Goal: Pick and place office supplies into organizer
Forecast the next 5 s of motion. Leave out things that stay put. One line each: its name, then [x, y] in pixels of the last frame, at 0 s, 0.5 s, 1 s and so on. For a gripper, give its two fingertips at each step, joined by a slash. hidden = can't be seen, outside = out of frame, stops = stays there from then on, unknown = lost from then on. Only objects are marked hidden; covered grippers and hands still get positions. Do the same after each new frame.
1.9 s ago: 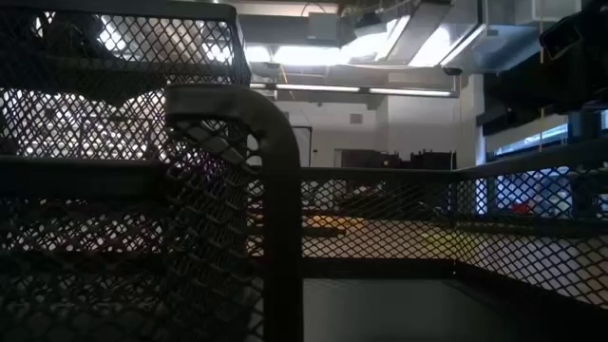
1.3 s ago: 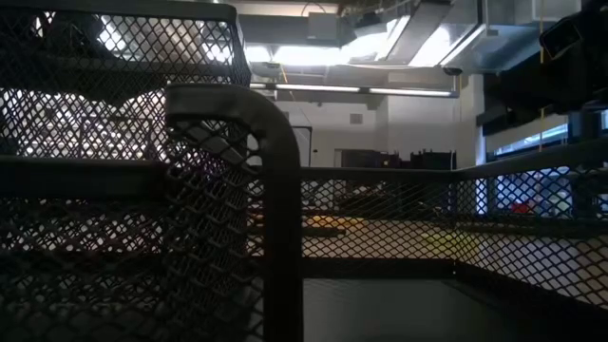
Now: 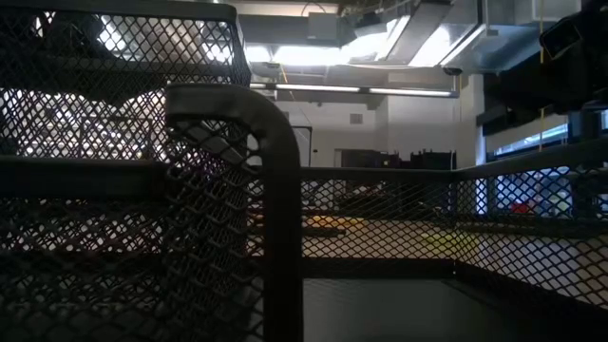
left gripper: [176, 84]/[119, 103] [176, 84]/[119, 103] [176, 84]/[119, 103] [176, 84]/[119, 103] [176, 84]/[119, 103] [175, 83]/[119, 103] [161, 61]/[126, 98] [149, 80]/[131, 104] [115, 120]/[70, 141] [128, 141]/[81, 157] [154, 158]/[112, 168]

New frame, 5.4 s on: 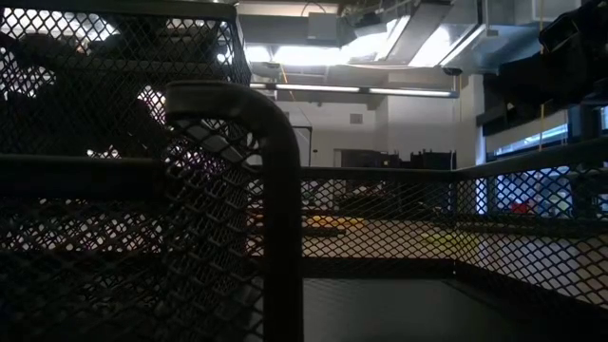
black mesh desk organizer: [271, 204] [271, 204] [271, 204] [271, 204] [271, 204] [271, 204] [271, 204] [277, 205] [289, 207] [296, 208] [296, 208]
left gripper: [176, 171]/[138, 176] [179, 171]/[144, 176] [150, 169]/[117, 172] [105, 166]/[71, 166] outside outside outside [109, 73]/[91, 68] [119, 77]/[101, 73] [125, 80]/[106, 76] outside

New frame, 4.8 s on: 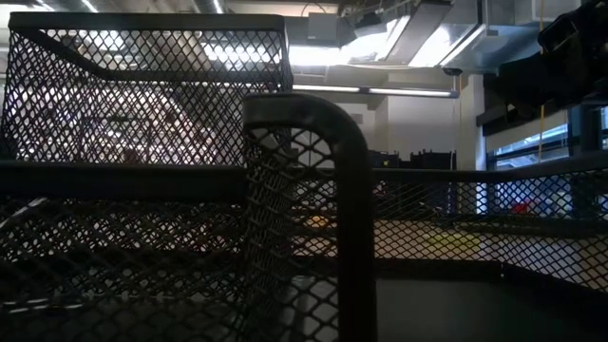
left gripper: outside outside [245, 21]/[233, 21] [240, 41]/[227, 41] [231, 80]/[217, 80] [220, 136]/[209, 136] [211, 179]/[199, 179] [199, 210]/[184, 210] [198, 225]/[181, 225] stops

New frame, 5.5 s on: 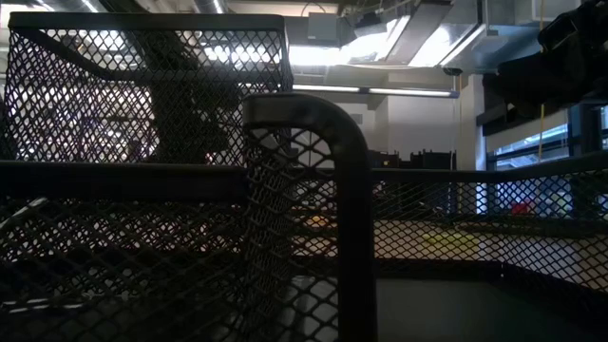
left gripper: [195, 226]/[176, 226] outside outside outside [58, 55]/[40, 57] [21, 153]/[4, 156] [26, 218]/[6, 218] [16, 254]/[1, 254] outside [148, 11]/[141, 10] [216, 95]/[203, 94]

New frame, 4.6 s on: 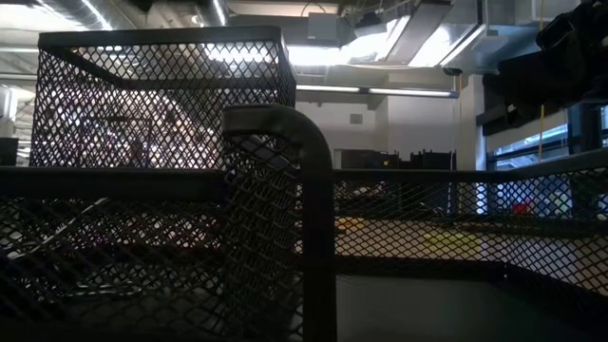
left gripper: [148, 11]/[141, 10] [221, 106]/[208, 105] [233, 153]/[221, 152] [225, 184]/[210, 184] [215, 205]/[176, 205] [219, 220]/[137, 220] [226, 228]/[138, 228] [225, 230]/[169, 230] [223, 230]/[197, 230] [223, 230]/[204, 230] [223, 230]/[207, 230]
right gripper: [477, 120]/[484, 131] [477, 120]/[484, 131] [477, 120]/[484, 131] [477, 120]/[484, 131] [477, 120]/[484, 131] [477, 120]/[484, 131] [477, 120]/[484, 131] [477, 120]/[484, 131] [472, 120]/[478, 130] [461, 121]/[464, 127] [445, 127]/[447, 131]

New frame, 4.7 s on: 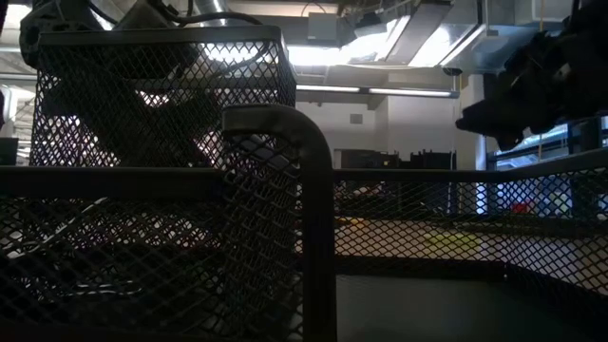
left gripper: [223, 230]/[207, 230] [223, 230]/[207, 230] [223, 230]/[207, 230] [223, 230]/[207, 230] [226, 229]/[210, 229] [228, 228]/[212, 228] [228, 228]/[212, 228] [241, 209]/[226, 210] [262, 176]/[249, 179] [271, 166]/[258, 169] [273, 170]/[261, 174]
right gripper: [457, 122]/[459, 126] [437, 130]/[440, 135] [407, 155]/[420, 161] [372, 188]/[399, 195] [353, 211]/[420, 213] [342, 225]/[433, 225] [343, 226]/[436, 226] [340, 223]/[436, 224] [335, 218]/[433, 220] [334, 202]/[436, 206] [324, 179]/[433, 188]

